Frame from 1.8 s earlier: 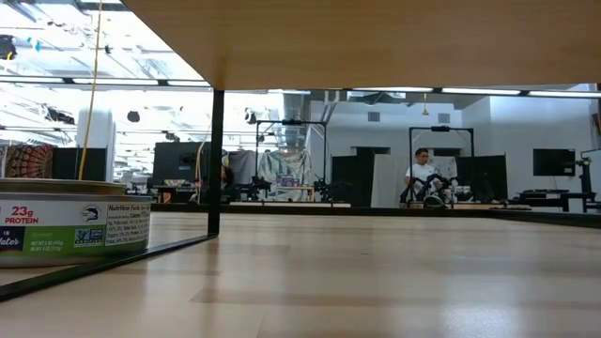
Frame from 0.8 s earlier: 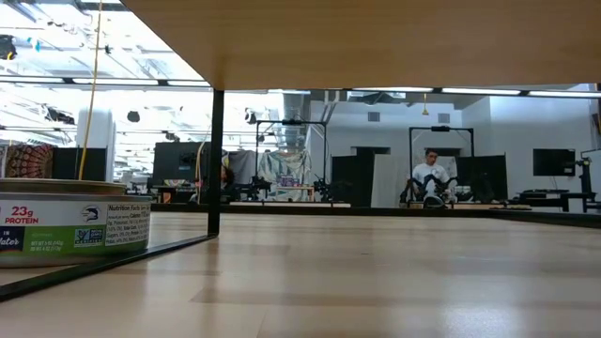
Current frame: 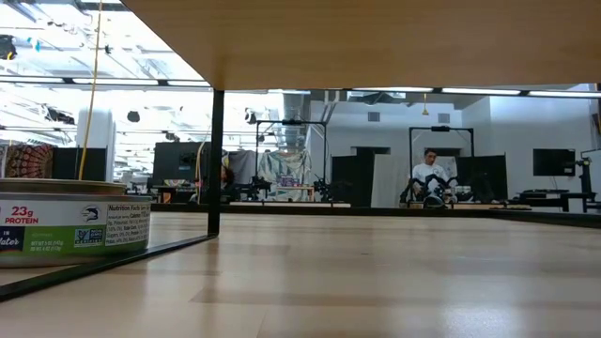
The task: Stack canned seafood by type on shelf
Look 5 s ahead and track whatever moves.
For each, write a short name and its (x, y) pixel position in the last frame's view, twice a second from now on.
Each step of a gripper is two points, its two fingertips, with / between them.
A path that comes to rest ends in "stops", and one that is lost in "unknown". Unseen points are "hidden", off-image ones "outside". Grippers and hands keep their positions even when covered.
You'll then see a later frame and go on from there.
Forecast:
blue Wild Planet tuna can: (60, 215) (60, 215) (60, 215) (60, 215) (60, 215) (60, 215) (60, 215) (107, 212) (181, 207) (185, 207) (188, 207)
robot's left gripper: outside outside outside (230, 40)/(242, 34) (143, 119)/(124, 104) (111, 168)/(70, 172) (131, 159)/(106, 167) (156, 175)/(138, 198) (206, 147)/(207, 173) (217, 163)/(211, 161) (193, 187)/(188, 185)
robot's right gripper: outside outside outside (379, 53)/(383, 72) (337, 82)/(346, 94) (333, 77)/(342, 89) (332, 75)/(340, 86) (331, 71)/(338, 84) (337, 58)/(341, 71) (368, 32)/(368, 50) (359, 21)/(359, 43)

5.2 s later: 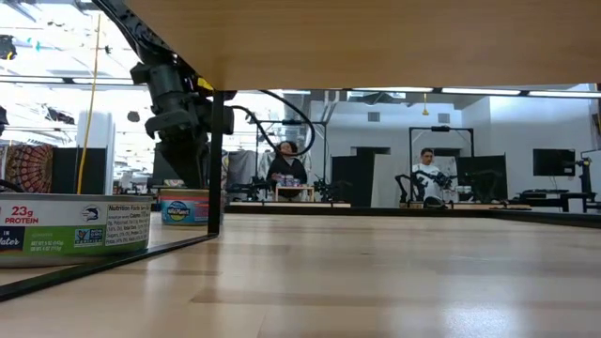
blue Wild Planet tuna can: (190, 207) (195, 207) (197, 193) (200, 193) (201, 193) stops
robot's left gripper: (198, 196)/(195, 194) (198, 194)/(198, 194) (184, 200)/(184, 200) (192, 155)/(192, 155) (201, 139)/(217, 141) (202, 133)/(235, 130) (207, 144)/(241, 138) (198, 169)/(235, 170) (213, 145)/(242, 144) (194, 148)/(223, 147) (193, 148)/(222, 147)
robot's right gripper: (361, 16)/(360, 39) (363, 9)/(360, 34) (363, 9)/(360, 34) (363, 10)/(360, 35) (353, 31)/(353, 51) (352, 17)/(348, 39) outside/(350, 19) outside/(352, 22) stops

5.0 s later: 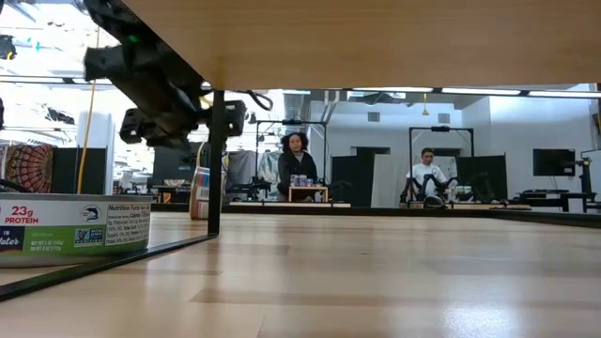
blue Wild Planet tuna can: (206, 193) (182, 205) (173, 205) (173, 205) (173, 205) (173, 205) (174, 205) (180, 203) (199, 196) stops
robot's left gripper: (193, 148)/(222, 147) (183, 185)/(212, 189) (175, 163)/(201, 176) (149, 153)/(150, 177) (153, 148)/(149, 158) (166, 173)/(164, 185) (169, 193)/(161, 208) (167, 201)/(167, 202) (182, 171)/(182, 172) (212, 130)/(213, 134) (224, 150)/(210, 155)
robot's right gripper: outside/(353, 24) outside/(354, 22) outside/(354, 22) (365, 1)/(355, 28) (366, 4)/(356, 31) (362, 8)/(354, 33) (363, 8)/(354, 33) (363, 8)/(354, 33) (363, 8)/(355, 33) (369, 26)/(360, 48) (366, 49)/(361, 66)

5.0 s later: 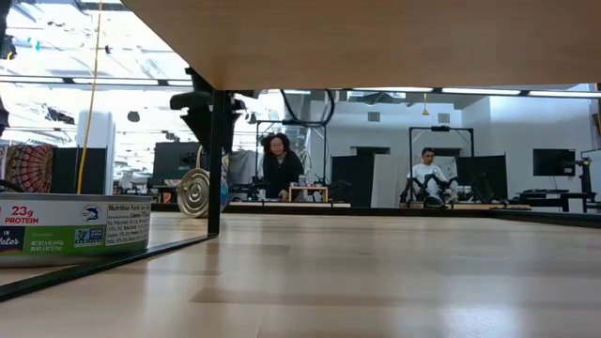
blue Wild Planet tuna can: (203, 193) (203, 193) (202, 193) (221, 144) hidden hidden hidden hidden hidden hidden hidden
robot's left gripper: (224, 150)/(210, 155) (217, 175)/(198, 176) (202, 188)/(188, 189) (238, 116)/(234, 115) (308, 16)/(309, 5) outside outside outside outside outside outside
robot's right gripper: (366, 49)/(361, 66) (364, 49)/(359, 64) (363, 53)/(359, 67) (369, 34)/(365, 48) outside outside outside outside outside outside outside

